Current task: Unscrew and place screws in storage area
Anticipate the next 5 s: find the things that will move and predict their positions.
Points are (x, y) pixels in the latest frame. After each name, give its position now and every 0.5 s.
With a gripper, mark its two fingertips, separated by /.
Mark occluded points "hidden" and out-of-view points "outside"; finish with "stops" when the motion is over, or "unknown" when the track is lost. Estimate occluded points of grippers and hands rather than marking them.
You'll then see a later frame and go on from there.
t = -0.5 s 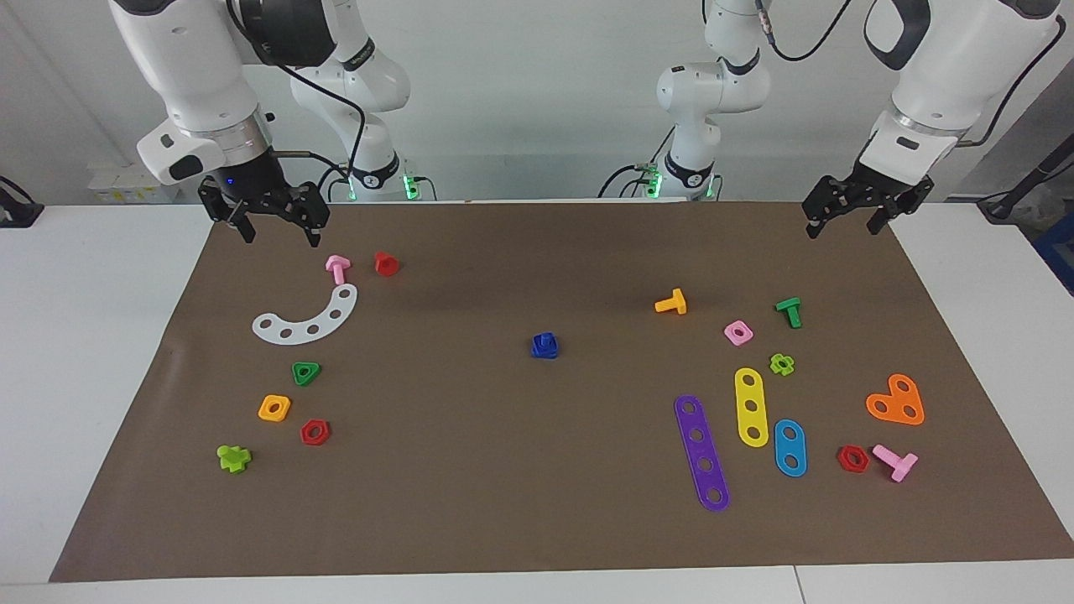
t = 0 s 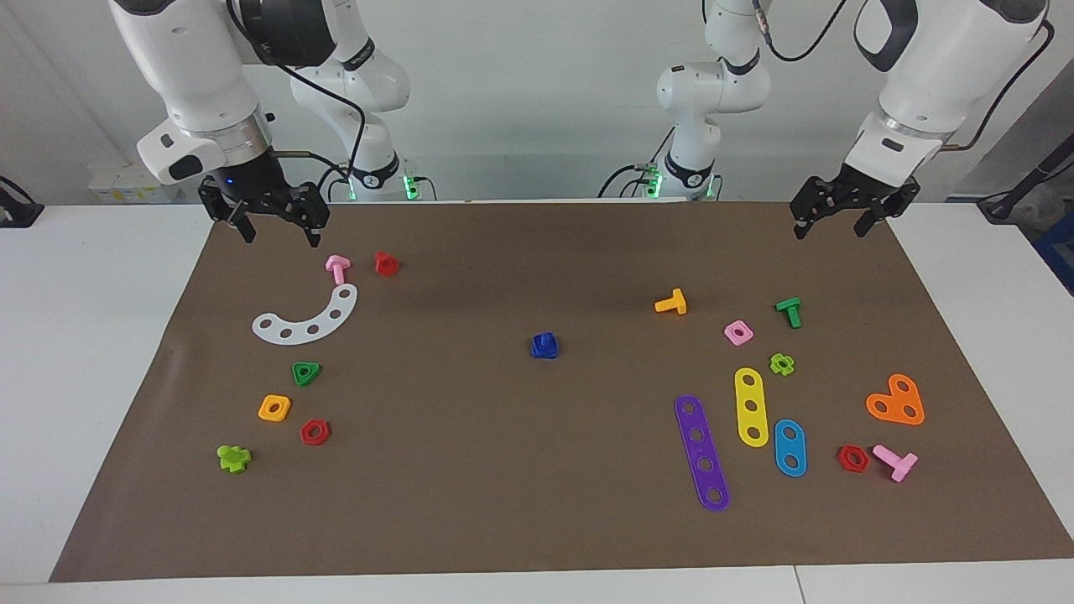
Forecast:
blue square nut: (544, 344) (544, 344) (544, 344) (544, 344) (544, 344) (544, 344) (546, 345) (571, 348) (661, 355) (701, 356) (700, 351)
robot's left gripper: (802, 233)/(858, 231) (683, 271)/(732, 270) (577, 324)/(618, 317) (526, 347)/(561, 342) (529, 346)/(560, 342) (532, 346)/(555, 343) (534, 346)/(555, 343) (552, 346)/(573, 340) (653, 357)/(675, 351) (690, 354)/(711, 352) (688, 345)/(724, 343)
robot's right gripper: (253, 238)/(313, 243) (253, 238)/(313, 243) (254, 239)/(314, 244) (255, 239)/(315, 244) (256, 238)/(315, 243) (256, 238)/(316, 243) (256, 237)/(316, 243) (254, 242)/(314, 247) (340, 270)/(397, 276) (461, 317)/(512, 322) (511, 340)/(554, 342)

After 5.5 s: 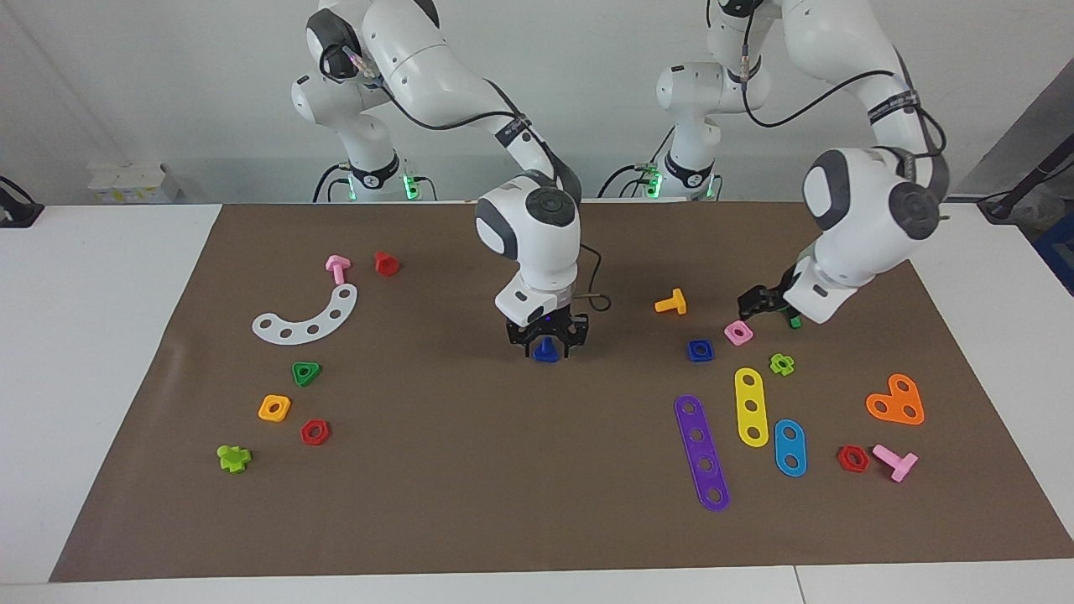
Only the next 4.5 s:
blue triangular screw: (545, 351) (545, 351) (547, 351) (504, 357) (434, 375) (384, 389) stops
robot's left gripper: (745, 316)/(789, 314) (808, 257)/(860, 254) (815, 219)/(870, 217) (815, 219)/(870, 217) (822, 212)/(878, 210) (848, 207)/(907, 205) (853, 231)/(913, 229) (841, 232)/(900, 230) stops
robot's right gripper: (528, 354)/(565, 355) (533, 353)/(561, 353) (543, 351)/(552, 352) (531, 352)/(540, 353) (415, 377)/(425, 378) (367, 387)/(377, 388) (356, 386)/(377, 388) (310, 364)/(360, 370) (265, 284)/(321, 293) (246, 230)/(306, 240)

